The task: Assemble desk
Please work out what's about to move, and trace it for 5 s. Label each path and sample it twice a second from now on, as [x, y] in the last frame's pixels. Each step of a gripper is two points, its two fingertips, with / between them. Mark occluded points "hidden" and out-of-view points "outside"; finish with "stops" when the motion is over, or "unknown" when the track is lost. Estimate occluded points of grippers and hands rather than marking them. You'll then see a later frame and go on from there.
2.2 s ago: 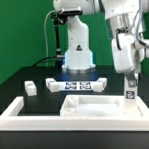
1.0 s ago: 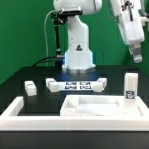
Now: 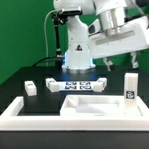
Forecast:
white desk leg: [100, 85] [100, 85] [100, 85] [100, 85] [100, 85] [100, 85] [100, 85] [99, 85] [99, 79] [97, 69] [93, 66]
robot gripper: [112, 71]/[135, 68] [104, 74]/[127, 71] [95, 78]/[114, 78] [92, 79]/[109, 80] [92, 82]/[109, 83] [92, 85]/[108, 86] [93, 85]/[106, 86] [93, 85]/[104, 86] [93, 79]/[101, 80] [89, 70]/[99, 71] [84, 66]/[95, 65]

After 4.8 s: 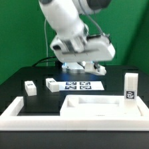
white desk leg: [95, 69] [89, 63] [83, 60] [75, 58] [67, 61] [68, 68] [73, 74] [74, 78] [69, 83] [70, 88] [70, 90]
robot gripper: [87, 70]/[97, 70] [81, 61]/[92, 60] [74, 54]/[87, 53] [66, 49]/[81, 47] [59, 50]/[75, 49] [59, 57]/[76, 56] [64, 63]/[80, 62] [66, 67]/[82, 66] [61, 72]/[77, 72] [62, 77]/[78, 77] [61, 80]/[79, 81]

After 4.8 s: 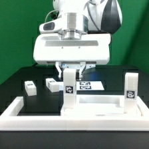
robot gripper: [62, 80]/[78, 80] [60, 80]/[80, 81] [58, 79]/[82, 79] [55, 76]/[83, 75] [55, 76]/[85, 74] [58, 80]/[89, 78] [60, 81]/[85, 80] [62, 80]/[79, 81] [62, 80]/[78, 82] [62, 80]/[82, 81] [62, 81]/[86, 81]

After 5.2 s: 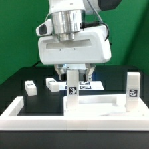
white desk leg: [73, 91] [72, 91] [72, 92] [71, 92] [69, 92] [69, 92] [70, 92] [70, 93] [71, 93] [72, 93] [73, 93]
robot gripper: [62, 81]/[87, 81] [62, 81]/[83, 82] [62, 81]/[77, 82] [67, 80]/[70, 84] [68, 80]/[73, 85] [65, 81]/[77, 85] [64, 82]/[77, 84] [62, 83]/[78, 84] [64, 83]/[76, 85] [72, 83]/[75, 87] [72, 83]/[79, 88]

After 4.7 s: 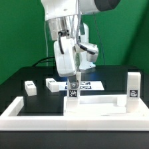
robot gripper: [75, 83]/[74, 88] [69, 83]/[82, 87] [63, 82]/[85, 85] [61, 82]/[79, 83] [65, 81]/[76, 85] [71, 81]/[73, 86] [71, 81]/[76, 87] [67, 81]/[81, 86] [64, 82]/[83, 85] [66, 81]/[81, 85] [67, 81]/[78, 85]

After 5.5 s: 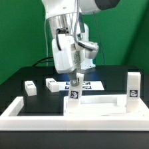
white desk leg: [75, 94] [73, 94] [72, 94] [72, 94] [72, 94] [74, 94] [73, 94] [72, 95] [72, 95] [71, 94] [69, 94]
robot gripper: [78, 81]/[75, 86] [74, 81]/[80, 88] [70, 82]/[83, 87] [63, 83]/[86, 85] [65, 83]/[80, 85] [72, 82]/[76, 86] [74, 81]/[75, 87] [72, 82]/[78, 88] [63, 84]/[82, 87] [57, 86]/[79, 86] [60, 86]/[73, 87]

